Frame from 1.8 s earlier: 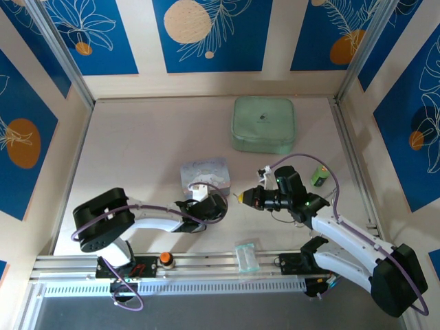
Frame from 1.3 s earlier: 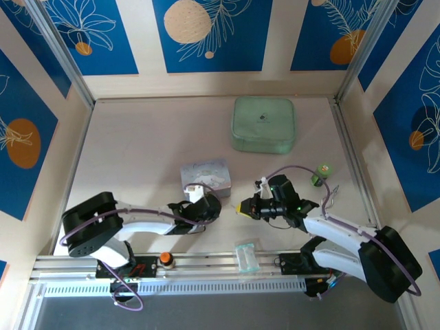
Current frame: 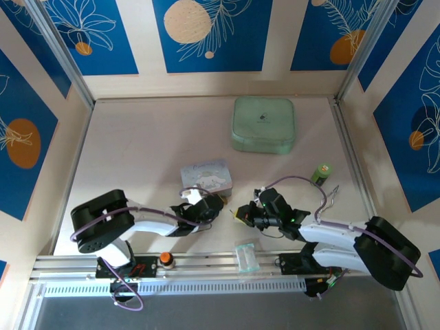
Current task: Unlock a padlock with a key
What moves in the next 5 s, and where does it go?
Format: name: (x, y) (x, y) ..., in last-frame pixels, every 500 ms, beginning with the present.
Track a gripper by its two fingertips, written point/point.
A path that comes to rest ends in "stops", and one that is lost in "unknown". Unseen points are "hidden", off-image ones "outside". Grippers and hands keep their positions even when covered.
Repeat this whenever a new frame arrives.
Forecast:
left gripper: (222, 197)/(219, 203) (224, 198)/(220, 203) (225, 198)/(221, 203) (224, 199)/(220, 204) (223, 200)/(219, 205) (218, 200)/(214, 206) (213, 203)/(209, 208) (213, 205)/(209, 209) (210, 206)/(206, 209) stops

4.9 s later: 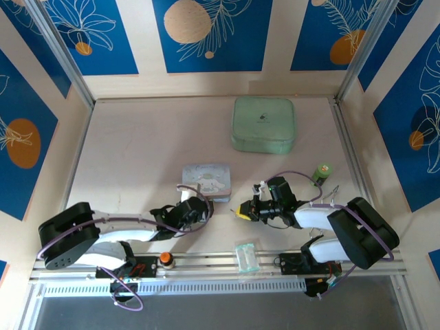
lavender cartoon tin box: (206, 184) (206, 184) (206, 184) (206, 182) (208, 181) (204, 175) (206, 173) (207, 171) (205, 169) stops
brass padlock: hidden hidden hidden hidden (217, 210) (222, 201) (223, 198) (225, 195) (223, 193) (222, 190) (221, 188)
small silver key: (234, 212) (234, 212) (232, 215) (228, 216) (233, 212) (239, 203) (234, 200) (231, 197) (230, 195) stops
left gripper: (210, 205)/(205, 209) (208, 208)/(203, 212) (210, 208)/(205, 212) (212, 210)/(208, 214) (219, 207)/(214, 212) (223, 198)/(219, 204) (224, 195)/(220, 201) (225, 192)/(221, 198) (223, 190)/(219, 195) (222, 188)/(218, 193) (222, 185)/(218, 191)
right gripper: (236, 212)/(235, 214) (236, 212)/(235, 215) (235, 214)/(234, 217) (231, 215)/(230, 218) (235, 212)/(234, 214) (241, 203)/(239, 206) (236, 200)/(235, 203) (233, 196)/(233, 199) (233, 195)/(232, 198) stops

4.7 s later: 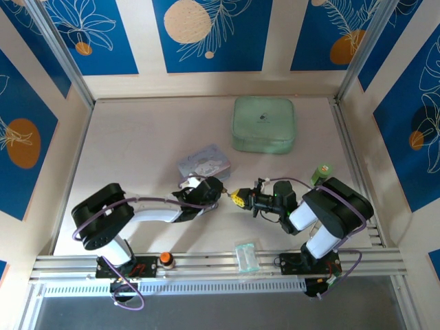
brass padlock: (221, 190) (221, 187) (221, 187) (222, 188) (222, 191) (220, 196) (218, 200) stops
small silver key: (228, 194) (228, 193) (228, 192) (228, 192) (227, 195) (225, 200) (224, 205) stops
left gripper: (222, 187)/(218, 192) (221, 184)/(217, 190) (222, 185)/(218, 190) (223, 186)/(219, 191) (223, 188)/(218, 194) (221, 192)/(216, 197) (219, 196)/(215, 201) stops
right gripper: (231, 194)/(230, 197) (230, 193)/(229, 195) (230, 192)/(229, 195) (230, 191)/(229, 194) (229, 191)/(229, 194) (230, 189)/(229, 195) (230, 188)/(230, 195) (228, 200)/(231, 207) (225, 213)/(232, 221) (220, 208)/(225, 214) (221, 203)/(224, 210)

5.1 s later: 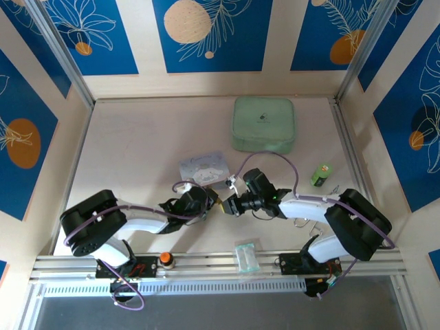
lavender cartoon tin box: (205, 173) (205, 173) (202, 175) (199, 176) stops
brass padlock: (217, 199) (215, 200) (210, 206) hidden hidden hidden hidden (198, 210) hidden hidden hidden
small silver key: (221, 204) (220, 206) (213, 211) hidden hidden hidden hidden (197, 217) hidden hidden hidden
left gripper: (217, 196)/(212, 201) (217, 197)/(212, 202) (212, 202)/(207, 206) (209, 204)/(202, 207) (206, 205)/(197, 207) (204, 205)/(192, 205) (202, 203)/(186, 202) (200, 201)/(181, 199) (191, 197)/(173, 194) (181, 191)/(165, 189) (179, 191)/(166, 189)
right gripper: (221, 202)/(224, 210) (220, 202)/(223, 208) (221, 190)/(225, 196) (221, 188)/(228, 192) (222, 188)/(230, 191) (221, 190)/(231, 192) (219, 192)/(232, 193) (218, 193)/(233, 194) (206, 201)/(222, 202) (193, 211)/(208, 211) (192, 213)/(202, 212)

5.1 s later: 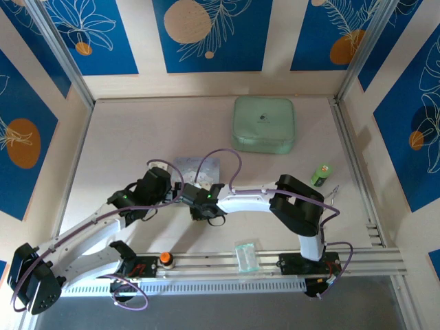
lavender cartoon tin box: (196, 177) (197, 177) (202, 177) (206, 176) (209, 174) (210, 172) stops
left gripper: (179, 191)/(166, 189) (184, 194)/(170, 192) (195, 200)/(183, 193) (204, 205)/(193, 193) (204, 200)/(192, 189) (205, 200)/(192, 188) stops
right gripper: (192, 213)/(201, 212) (197, 214)/(204, 214) (206, 214)/(212, 215) (213, 213)/(218, 215) (211, 210)/(217, 213) (215, 205)/(220, 209) (218, 200)/(222, 205) (220, 194)/(224, 202) (224, 188)/(230, 199) (218, 191)/(224, 199) (214, 196)/(219, 202)

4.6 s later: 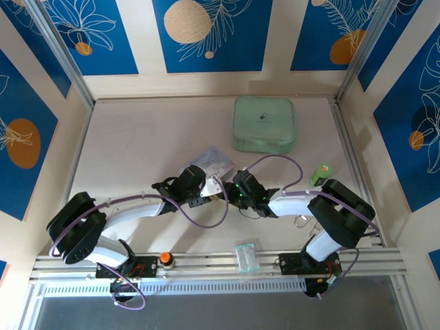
lavender cartoon tin box: (208, 171) (208, 171) (208, 171) (207, 171) (206, 171) (206, 171) (203, 167) (201, 165) (197, 164) (189, 162) (189, 162)
brass padlock: (217, 196) hidden hidden hidden hidden (226, 184) (230, 190) (237, 196) (244, 200) stops
small silver key: hidden hidden hidden hidden hidden hidden (225, 198) (235, 204) (245, 210) stops
left gripper: (208, 200)/(195, 188) (208, 200)/(194, 188) (206, 201)/(193, 188) (206, 201)/(192, 188) (207, 201)/(193, 188) (207, 201)/(193, 188) (209, 201)/(191, 175) (208, 193)/(184, 166) (200, 186)/(173, 162) (183, 177)/(151, 159) (164, 167)/(128, 161)
right gripper: (217, 192)/(222, 199) (213, 197)/(218, 203) (209, 199)/(214, 205) (215, 194)/(219, 199) (221, 186)/(225, 192) (223, 183)/(226, 189) (227, 191)/(231, 197) (235, 199)/(242, 204) (243, 202)/(258, 206) (247, 190)/(271, 191) (268, 171)/(299, 173)

